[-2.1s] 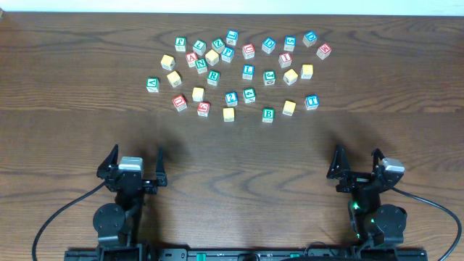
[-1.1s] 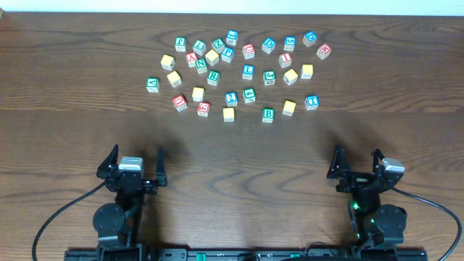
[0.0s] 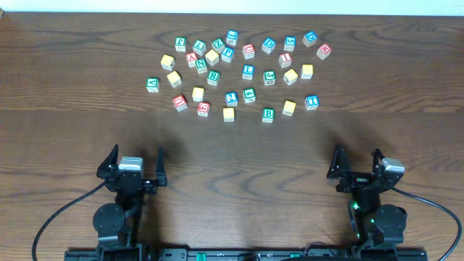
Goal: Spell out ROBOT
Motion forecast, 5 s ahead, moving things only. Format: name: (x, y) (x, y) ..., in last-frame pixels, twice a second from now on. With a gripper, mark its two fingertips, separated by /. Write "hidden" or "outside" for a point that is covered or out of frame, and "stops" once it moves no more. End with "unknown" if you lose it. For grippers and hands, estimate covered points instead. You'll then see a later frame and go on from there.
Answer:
robot's left gripper: (119, 146)/(159, 149) (119, 146)/(159, 149) (119, 145)/(159, 149) (119, 145)/(159, 149) (119, 144)/(159, 148) (117, 143)/(158, 146) (113, 136)/(155, 139) (108, 119)/(152, 123) (103, 111)/(148, 116) (104, 95)/(148, 98) (122, 65)/(161, 68)
robot's right gripper: (341, 146)/(375, 151) (341, 146)/(375, 150) (341, 145)/(375, 150) (341, 145)/(375, 150) (341, 145)/(375, 150) (343, 144)/(379, 147) (343, 143)/(379, 147) (347, 140)/(385, 144) (348, 126)/(388, 127) (337, 101)/(377, 99) (316, 77)/(349, 74)

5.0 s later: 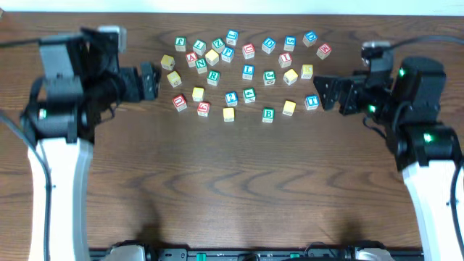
green R block: (213, 78) (213, 78) (213, 78) (213, 78) (213, 78) (213, 78) hidden hidden hidden hidden (194, 126)
robot's left gripper: (120, 67)/(160, 70) (149, 63)/(183, 67) (174, 43)/(209, 50) (198, 56)/(222, 62) (203, 71)/(224, 77) (205, 68)/(225, 74) (203, 69)/(221, 75) (207, 74)/(218, 77) (209, 69)/(216, 71) (191, 53)/(201, 54) (187, 108)/(197, 107)
robot's right gripper: (317, 78)/(351, 74) (312, 85)/(343, 87) (328, 80)/(365, 81) (330, 78)/(365, 79) (332, 83)/(366, 84) (332, 86)/(367, 87) stops

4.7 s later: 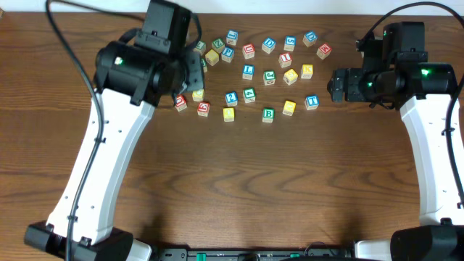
green R block: hidden (194, 126) hidden hidden hidden hidden (215, 147) stops
robot's left gripper: (182, 77)/(193, 76) (190, 124)/(200, 123) (207, 140)/(216, 140) (212, 141)/(220, 142) (213, 143)/(221, 145) (211, 144)/(225, 147) (210, 141)/(224, 144) (210, 134)/(224, 138) (212, 139)/(223, 142) stops

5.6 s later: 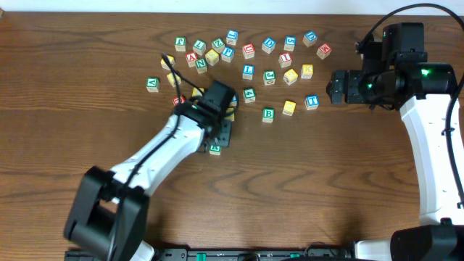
robot's left gripper: (206, 133)/(223, 136) (161, 108)/(181, 107) (126, 105)/(148, 101) stops
robot's right gripper: (330, 89)/(368, 90) (320, 82)/(352, 86) (281, 69)/(312, 69) (272, 66)/(305, 66) (274, 85)/(304, 84) (279, 94)/(302, 98) (275, 95)/(297, 83) (280, 109)/(296, 95) (280, 110)/(294, 97) (283, 110)/(292, 103) (288, 107)/(293, 105)

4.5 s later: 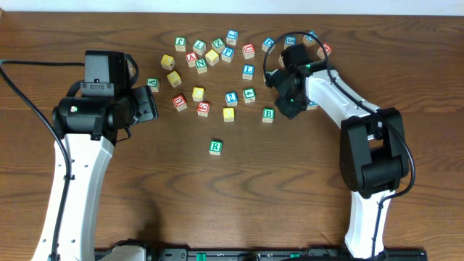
yellow O block: hidden (291, 109) (284, 102) (252, 123) hidden hidden hidden hidden (239, 139) stops
robot's left gripper: (124, 106)/(150, 102) (124, 106)/(150, 102) (124, 106)/(150, 102) (124, 106)/(150, 101) (123, 106)/(150, 101) (123, 106)/(150, 101) (123, 106)/(150, 101) (123, 106)/(150, 101) (123, 106)/(150, 101) (150, 109)/(174, 107) (195, 126)/(215, 128)
robot's right gripper: (283, 110)/(292, 103) (288, 107)/(293, 105) (281, 101)/(286, 100) (245, 121)/(251, 120) (228, 139)/(235, 139) (228, 141)/(236, 141) (233, 137)/(243, 138) (230, 138)/(248, 139) (231, 124)/(251, 124) (248, 104)/(269, 105) (326, 73)/(350, 82)

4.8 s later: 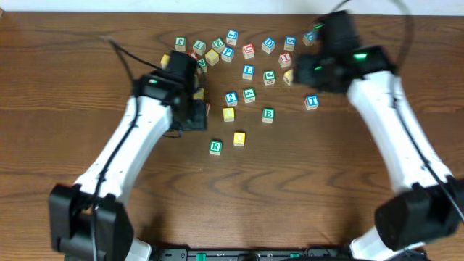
robot's left gripper: (182, 122)/(203, 123) (201, 130)/(220, 132) (203, 138)/(219, 141) (208, 141)/(225, 145) (211, 144)/(222, 147) (214, 140)/(223, 142) (220, 134)/(229, 135) (225, 137)/(234, 138) stops
robot's right gripper: (299, 72)/(323, 79) (336, 78)/(360, 87) (336, 80)/(360, 89) stops

